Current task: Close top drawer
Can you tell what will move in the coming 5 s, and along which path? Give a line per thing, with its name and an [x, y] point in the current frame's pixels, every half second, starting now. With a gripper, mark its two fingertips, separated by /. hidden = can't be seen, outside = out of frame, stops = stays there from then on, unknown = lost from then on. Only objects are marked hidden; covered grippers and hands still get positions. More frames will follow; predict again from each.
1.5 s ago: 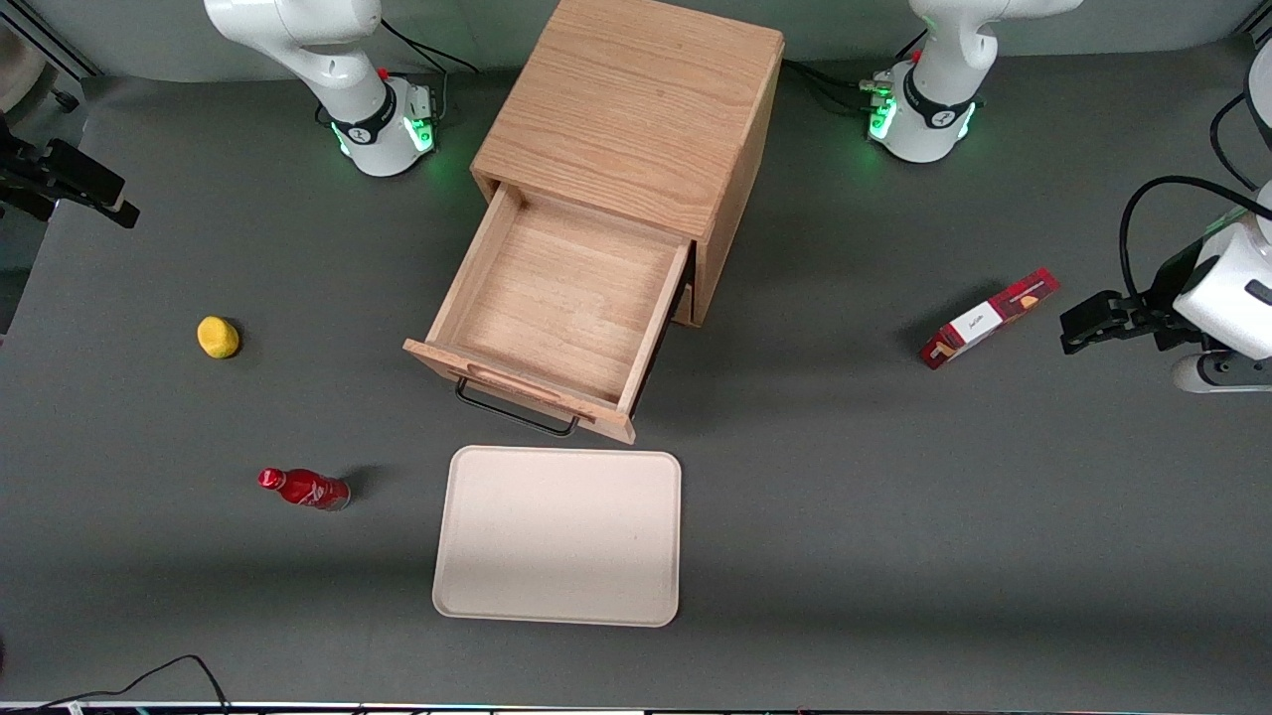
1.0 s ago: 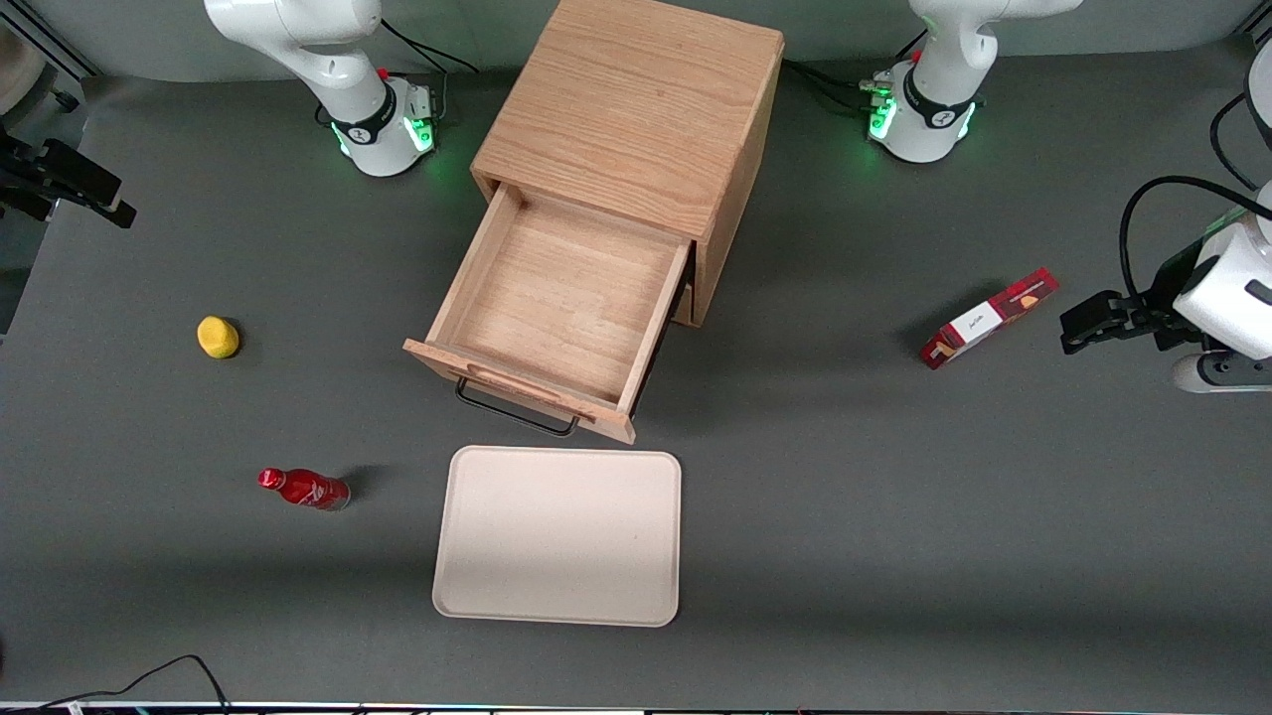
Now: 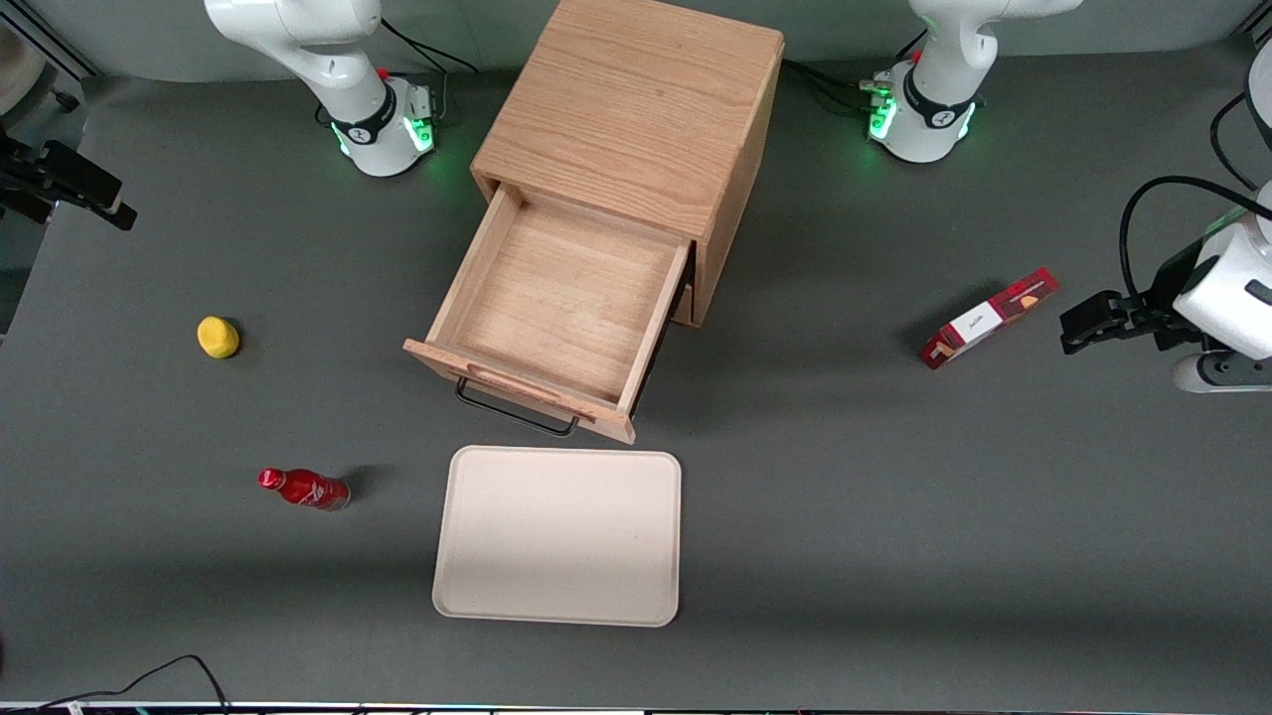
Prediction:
gripper: [56, 218]/[134, 224] [92, 229]/[172, 229] [204, 269]/[286, 246] [314, 336]/[389, 293] [345, 395]/[401, 333] [374, 447]/[425, 385] [412, 465]/[457, 406] [434, 468]/[478, 412] [458, 468]/[494, 410] [471, 460]/[501, 401] [476, 454]/[505, 396]

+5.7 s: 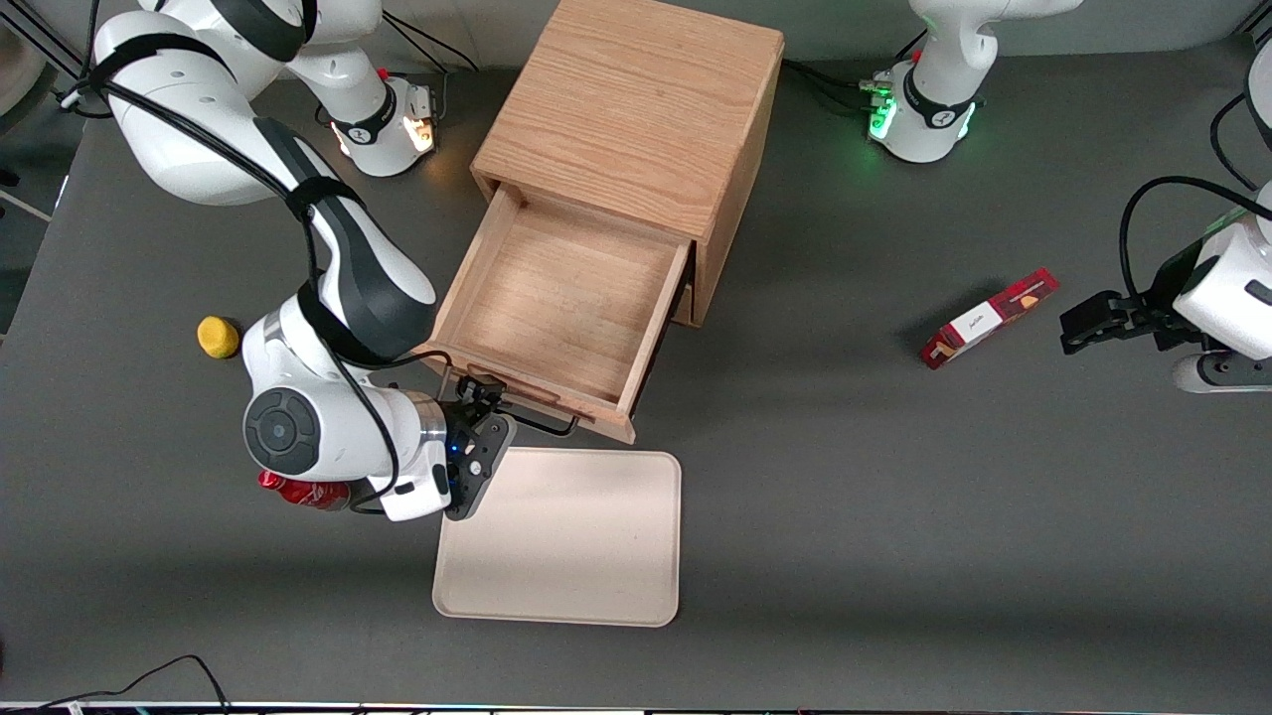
wooden top drawer: [559, 306] [559, 306] [568, 284] [579, 254] [592, 224] [607, 190] [620, 158] stops
gripper: [478, 463]/[507, 406] [480, 463]/[509, 406] [501, 445]/[527, 387] [521, 413]/[545, 355] [535, 383]/[558, 326] [560, 349]/[583, 293] [581, 314]/[603, 258] [585, 308]/[608, 253] [570, 301]/[595, 246] [566, 288]/[593, 230] [527, 266]/[572, 207]

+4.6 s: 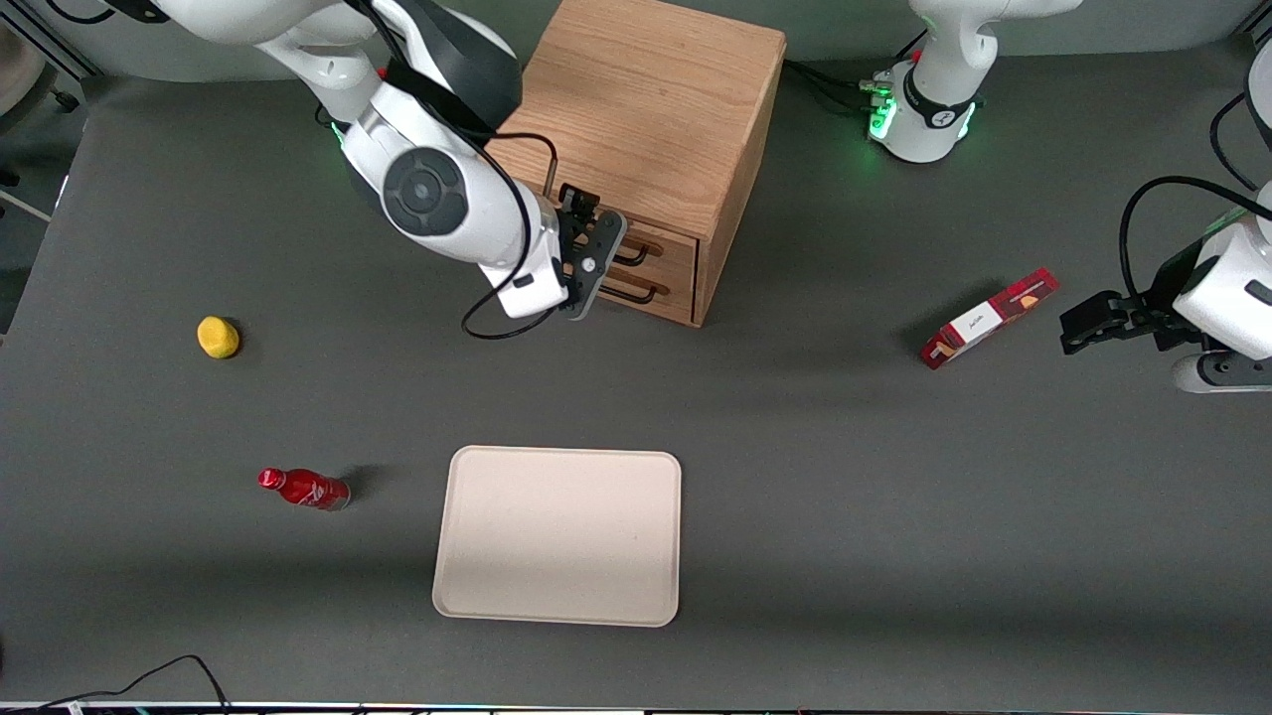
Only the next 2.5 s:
gripper: [566, 285]/[594, 226] [495, 255]/[551, 200] [269, 198]/[353, 189] [151, 189]/[217, 211] [127, 186]/[189, 205] [146, 201]/[208, 216]

